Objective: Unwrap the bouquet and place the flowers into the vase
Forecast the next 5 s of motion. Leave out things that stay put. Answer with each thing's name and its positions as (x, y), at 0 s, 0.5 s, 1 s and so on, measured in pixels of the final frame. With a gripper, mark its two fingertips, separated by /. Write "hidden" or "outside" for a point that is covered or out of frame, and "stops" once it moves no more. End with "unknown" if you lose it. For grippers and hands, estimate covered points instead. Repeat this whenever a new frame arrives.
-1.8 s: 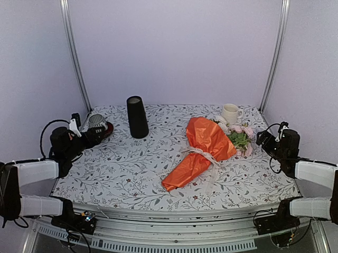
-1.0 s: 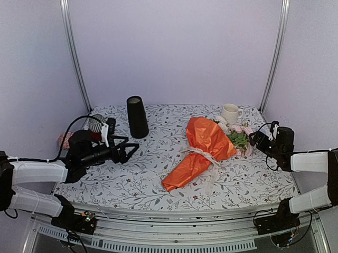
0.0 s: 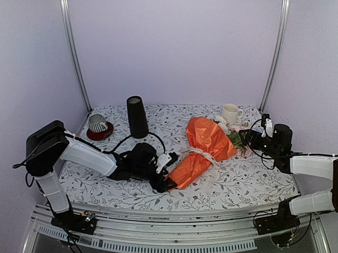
robot's left gripper: (168, 174)/(176, 186) (177, 181)/(182, 192) (175, 177)/(180, 190) (168, 167)/(175, 181) (166, 165)/(174, 175) (158, 160)/(165, 166) (156, 164)/(164, 169) (156, 166)/(164, 172) (160, 166)/(166, 171) (160, 168)/(169, 175) (157, 165)/(166, 172)
robot's right gripper: (239, 132)/(253, 135) (236, 130)/(251, 132) (244, 128)/(260, 133) (235, 136)/(248, 139) (220, 169)/(230, 169) (219, 176)/(226, 177) (219, 170)/(226, 170) (217, 161)/(218, 161) (217, 165)/(218, 165) (214, 166)/(215, 166) (213, 164)/(214, 165)

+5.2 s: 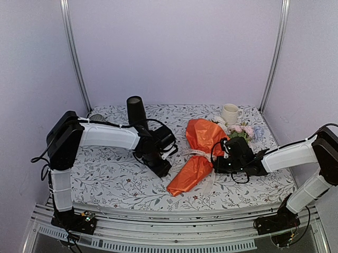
cream printed ribbon: (202, 158) (202, 158) (202, 158) (202, 158) (202, 157) (204, 157) (199, 157) (195, 155) (198, 157) stops
robot's left gripper: (157, 168)/(166, 175) (156, 169)/(165, 178) (157, 170)/(164, 177) (161, 173)/(161, 173) (160, 166)/(160, 166) (152, 143)/(152, 143) (147, 142)/(147, 142) (152, 140)/(152, 140) (150, 146)/(150, 146) (151, 141)/(151, 141) (151, 141)/(151, 141)
robot's right gripper: (213, 165)/(214, 165) (213, 166)/(214, 166) (212, 167)/(213, 167) (212, 167)/(213, 167) (215, 167)/(215, 167) (224, 165)/(225, 165) (227, 165)/(228, 165) (221, 163)/(223, 164) (216, 160)/(223, 161) (223, 166)/(229, 167) (225, 180)/(230, 180)

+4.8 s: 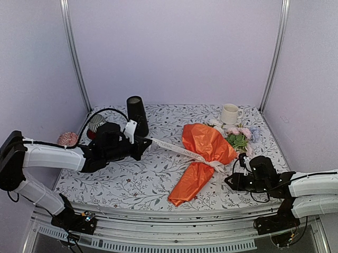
cream printed ribbon: (198, 157) (198, 157) (198, 157) (198, 157) (198, 157) (198, 157) (198, 157) (198, 157) (199, 157) (202, 155) (205, 156)
robot's right gripper: (225, 179)/(231, 180) (225, 180)/(230, 181) (224, 175)/(230, 175) (221, 174)/(227, 174) (226, 171)/(231, 171) (221, 168)/(227, 169) (217, 170)/(221, 170) (225, 163)/(225, 163) (230, 158)/(230, 158) (229, 145)/(229, 145) (238, 148)/(238, 148)

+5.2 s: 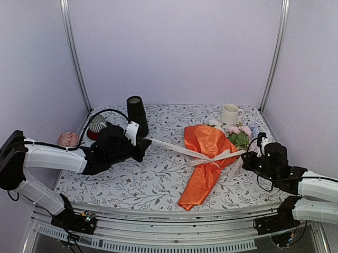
cream printed ribbon: (205, 158) (206, 159) (207, 159) (203, 159) (202, 158) (201, 157) (202, 159) (202, 162) (203, 162) (197, 158) (196, 158)
robot's left gripper: (150, 142)/(150, 142) (148, 141)/(148, 141) (142, 138)/(142, 138) (135, 135)/(135, 135) (131, 133)/(131, 133) (123, 130)/(123, 130) (114, 127)/(114, 127) (108, 126)/(108, 126) (92, 130)/(92, 130) (78, 133)/(89, 128) (72, 142)/(86, 130)
robot's right gripper: (243, 154)/(243, 154) (245, 156)/(246, 156) (250, 155)/(250, 155) (255, 155)/(255, 155) (261, 150)/(262, 150) (266, 142)/(266, 143) (280, 135)/(280, 135) (285, 135)/(286, 135) (292, 142)/(292, 142) (293, 138)/(301, 151) (287, 135)/(296, 146)

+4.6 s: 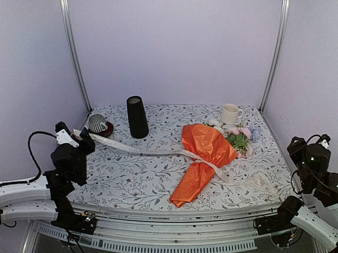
cream printed ribbon: (193, 156) (197, 158) (200, 160) stops
robot's left gripper: (75, 136)/(86, 129) (79, 138)/(95, 130) (135, 138)/(147, 147) (157, 150)/(164, 160) (174, 147)/(179, 153) (182, 155)/(186, 160) (182, 157)/(186, 162) (183, 157)/(187, 162) (183, 158)/(187, 163) stops
robot's right gripper: (294, 137)/(302, 151) (283, 134)/(292, 144) (235, 145)/(246, 145) (212, 149)/(217, 147) (204, 152)/(207, 150) (204, 159)/(207, 157) (205, 160)/(209, 159) (204, 162)/(207, 161) (209, 157)/(210, 157) (208, 157)/(210, 155) (206, 160)/(207, 159)

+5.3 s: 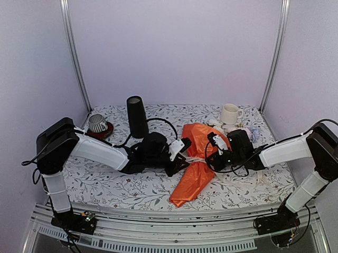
cream printed ribbon: (201, 161) (202, 162) (204, 162) (204, 162) (204, 161) (205, 160) (206, 160) stops
robot's right gripper: (206, 160)/(207, 159) (207, 153)/(208, 153) (212, 154)/(214, 153) (208, 163)/(211, 161) (206, 162)/(208, 161) (212, 155)/(212, 155) (223, 166)/(224, 166) (219, 164)/(225, 162) (220, 165)/(223, 163) (227, 156)/(227, 156) (230, 170)/(233, 170)

